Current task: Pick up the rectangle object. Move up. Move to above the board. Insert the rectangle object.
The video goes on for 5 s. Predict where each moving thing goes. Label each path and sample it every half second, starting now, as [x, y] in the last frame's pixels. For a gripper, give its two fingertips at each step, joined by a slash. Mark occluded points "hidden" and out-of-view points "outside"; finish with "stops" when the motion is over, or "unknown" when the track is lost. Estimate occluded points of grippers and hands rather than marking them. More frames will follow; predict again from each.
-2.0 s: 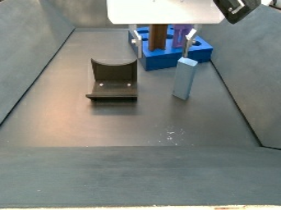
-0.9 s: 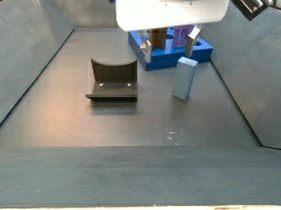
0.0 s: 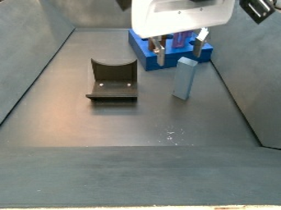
white robot gripper: [161, 65]/[196, 57] [173, 69]/[203, 59] [176, 74]/[202, 60] [173, 86]/[199, 72] [175, 87]/[195, 75] [177, 85]/[191, 77] [180, 83]/[187, 78] stops

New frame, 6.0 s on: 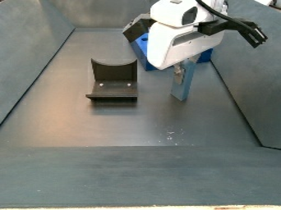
light blue rectangular block: [183, 79] [183, 79] [191, 59] [198, 34] [207, 10] hidden hidden hidden hidden [166, 0] [163, 0]
white robot gripper: [179, 84]/[187, 79] [179, 84]/[187, 79] [185, 63]/[194, 59] [192, 38]/[202, 34] outside outside outside outside outside outside outside

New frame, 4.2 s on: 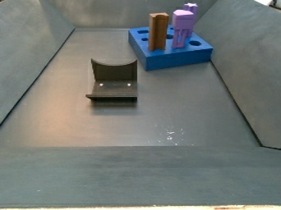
light blue rectangular block: hidden [166, 0] [162, 0] [159, 1] [155, 1] [155, 6] [155, 12] [154, 12] [147, 13] [140, 13] [141, 16]
white robot gripper: outside outside outside outside outside [160, 5]/[152, 4] [159, 11]/[152, 9] [157, 13]/[151, 10] [149, 14]/[145, 11] [140, 16]/[139, 12] [142, 18]/[141, 14]

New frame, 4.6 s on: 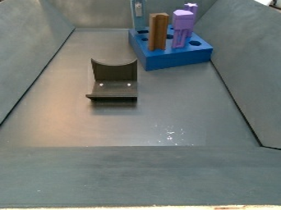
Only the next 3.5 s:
light blue rectangular block: [138, 14] [142, 16] [146, 18] [146, 18] [144, 20] [145, 24] [146, 27] [146, 28]
white robot gripper: [139, 16]/[138, 12] [143, 18]/[141, 15] [147, 20]/[144, 17] [148, 19]/[145, 16] [145, 22]/[144, 19] [146, 27]/[145, 23] [147, 30]/[146, 26] [147, 31]/[146, 27]

